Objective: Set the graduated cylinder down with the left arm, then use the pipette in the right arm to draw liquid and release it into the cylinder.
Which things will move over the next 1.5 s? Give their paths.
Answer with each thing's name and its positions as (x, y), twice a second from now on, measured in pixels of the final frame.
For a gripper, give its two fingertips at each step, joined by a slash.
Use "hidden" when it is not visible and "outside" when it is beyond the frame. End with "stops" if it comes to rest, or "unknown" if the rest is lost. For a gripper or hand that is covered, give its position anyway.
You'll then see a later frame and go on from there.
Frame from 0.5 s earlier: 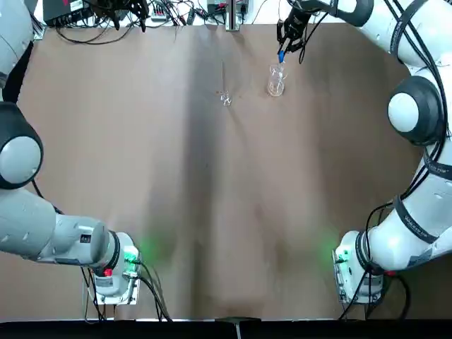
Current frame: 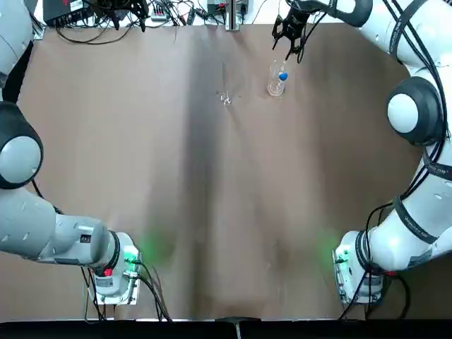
right gripper: (273, 49)/(286, 60) (287, 35)/(303, 45) (323, 24)/(344, 30) (361, 13)/(386, 15)

